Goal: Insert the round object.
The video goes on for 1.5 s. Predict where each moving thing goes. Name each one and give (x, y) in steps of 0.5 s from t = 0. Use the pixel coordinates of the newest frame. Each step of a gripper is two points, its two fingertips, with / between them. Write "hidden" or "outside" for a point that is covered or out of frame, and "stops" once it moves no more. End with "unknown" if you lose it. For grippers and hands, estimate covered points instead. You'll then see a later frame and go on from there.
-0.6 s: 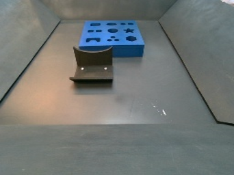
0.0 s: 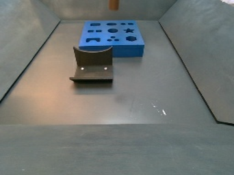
brown cylindrical peg: (114, 0) (112, 11) (113, 17) (113, 18)
robot gripper: outside (106, 7)/(119, 8) (106, 12)/(120, 13) (106, 14)/(120, 14)

